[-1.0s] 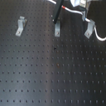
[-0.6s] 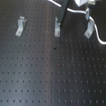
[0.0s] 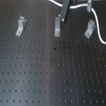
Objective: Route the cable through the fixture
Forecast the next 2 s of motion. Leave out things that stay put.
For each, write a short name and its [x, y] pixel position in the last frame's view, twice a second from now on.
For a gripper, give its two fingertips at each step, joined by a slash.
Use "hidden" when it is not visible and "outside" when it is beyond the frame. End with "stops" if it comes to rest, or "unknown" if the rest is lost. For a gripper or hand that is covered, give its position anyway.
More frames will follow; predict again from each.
white cable: [85, 5] [82, 7] [81, 9] [80, 10] [79, 12]
robot gripper: [89, 12]/[91, 11] [86, 14]/[87, 13] [85, 16]/[87, 14] [85, 17]/[87, 16] [85, 18]/[86, 17]

